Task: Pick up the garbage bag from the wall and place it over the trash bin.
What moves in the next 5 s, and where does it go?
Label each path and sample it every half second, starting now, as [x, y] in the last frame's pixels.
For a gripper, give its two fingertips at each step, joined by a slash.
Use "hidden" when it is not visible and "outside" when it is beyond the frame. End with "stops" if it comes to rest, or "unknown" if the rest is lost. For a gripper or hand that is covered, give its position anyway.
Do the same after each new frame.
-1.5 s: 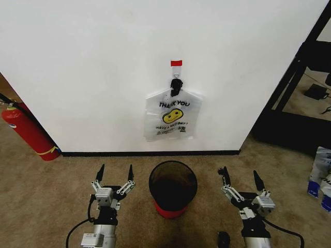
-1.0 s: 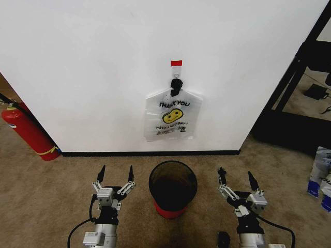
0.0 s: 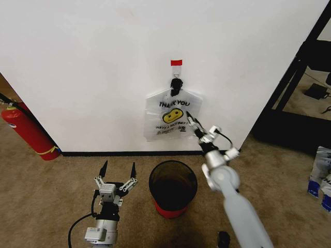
robot's right gripper: [193, 117]/[186, 111] [180, 99]/[172, 93] [183, 94]/[174, 89] [179, 93]/[170, 89] [177, 92]/[168, 88] [177, 93]/[167, 89] [175, 91]/[167, 88] [174, 91]/[167, 89] [176, 91]/[171, 89] [178, 90]/[175, 89] [176, 89]/[176, 89]

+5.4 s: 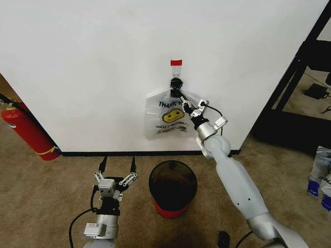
translucent plastic garbage bag with blue handles: [173, 115] [174, 116] [175, 117] [178, 122] [180, 120] [181, 120] [182, 123] [182, 127] [183, 130] [179, 129] [178, 126]
robot's left gripper: [107, 157]/[132, 157] [107, 157]/[132, 157] [106, 155]/[132, 156] [107, 155]/[133, 156] [108, 155]/[133, 156] [109, 155]/[134, 156] [108, 155]/[134, 156] [108, 155]/[134, 156] [109, 155]/[134, 156] [109, 155]/[134, 156] [120, 138]/[145, 142]
robot's right gripper: [180, 92]/[180, 92] [181, 102]/[181, 101] [182, 113]/[182, 113] [183, 123]/[183, 123] [185, 135]/[185, 135] [187, 151]/[187, 151] [188, 160]/[187, 160] [189, 168]/[189, 168] [188, 173]/[188, 173] [188, 173]/[188, 173] [188, 155]/[188, 155]

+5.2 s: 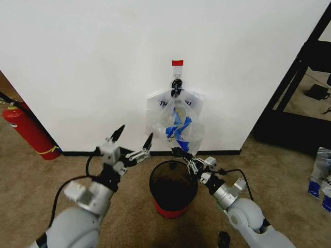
translucent plastic garbage bag with blue handles: [179, 126] [180, 125] [182, 124] [186, 124] [189, 123] [186, 124] [181, 125] [183, 122] stops
robot's left gripper: [124, 128]/[149, 134] [155, 114]/[177, 126] [176, 115]/[192, 132] [183, 119]/[196, 134] [180, 127]/[186, 133] [180, 125]/[181, 125] [179, 120]/[179, 120] [192, 129]/[192, 129] [190, 131]/[190, 131] stops
robot's right gripper: [182, 152]/[182, 152] [190, 151]/[190, 151] [200, 151]/[200, 151] [206, 150]/[205, 150] [207, 149]/[207, 149] [208, 148]/[208, 148] [216, 145]/[209, 147] [232, 133]/[218, 130] [224, 123]/[208, 124] [213, 129]/[197, 133] [207, 131]/[197, 133]

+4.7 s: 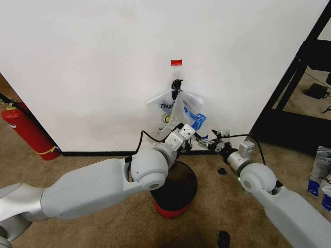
translucent plastic garbage bag with blue handles: [183, 122] [184, 122] [185, 121] [186, 121] [191, 136] [198, 137] [194, 138] [181, 153] [172, 163] [172, 166] [172, 170]
robot's left gripper: [191, 132]/[191, 132] [191, 132]/[191, 132] [191, 129]/[191, 129] [185, 135]/[185, 135] [183, 144]/[183, 144] [188, 122]/[188, 122] [177, 121]/[177, 121] [159, 138]/[159, 138] [157, 156]/[158, 156] [161, 164]/[161, 164] [164, 163]/[164, 163]
robot's right gripper: [211, 130]/[197, 133] [205, 133]/[199, 134] [203, 133]/[202, 133] [213, 130]/[213, 130] [220, 140]/[220, 140] [233, 110]/[233, 110] [230, 104]/[230, 104] [201, 125]/[201, 125] [190, 144]/[190, 144] [195, 151]/[195, 151] [196, 156]/[196, 156]

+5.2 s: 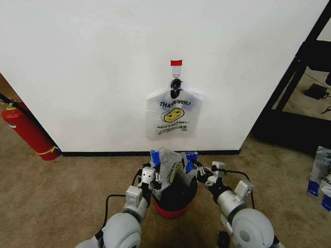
translucent plastic garbage bag with blue handles: [172, 171] [174, 179] [174, 181] [177, 185] [179, 189] [178, 188] [177, 188] [177, 187] [176, 187] [177, 188] [179, 195]
robot's left gripper: [158, 165]/[158, 165] [161, 178]/[161, 178] [154, 186]/[154, 186] [150, 190]/[150, 190] [148, 189]/[148, 189] [154, 185]/[154, 185] [146, 177]/[159, 181] [146, 182]/[155, 185] [148, 186]/[148, 186] [147, 192]/[147, 192] [146, 205]/[146, 205]
robot's right gripper: [193, 160]/[193, 160] [198, 172]/[198, 172] [202, 182]/[202, 182] [210, 191]/[210, 191] [215, 196]/[215, 196] [211, 191]/[211, 191] [210, 192]/[210, 192] [209, 192]/[209, 192] [208, 191]/[208, 191] [211, 198]/[211, 198] [214, 204]/[214, 204]

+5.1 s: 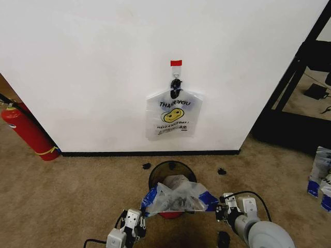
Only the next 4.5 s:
robot's left gripper: [144, 209]/[145, 209] [144, 208]/[144, 208] [142, 204]/[142, 204] [142, 205]/[142, 205] [142, 203]/[150, 206] [133, 206]/[153, 216] [130, 193]/[153, 203] [130, 194]/[153, 204] [131, 181]/[154, 190] [145, 155]/[162, 165]
robot's right gripper: [215, 205]/[215, 205] [217, 204]/[217, 204] [215, 199]/[215, 199] [214, 198]/[214, 198] [220, 197]/[216, 197] [238, 202]/[221, 203] [242, 195]/[220, 201] [220, 191]/[205, 203] [216, 179]/[203, 195] [235, 167]/[219, 176]

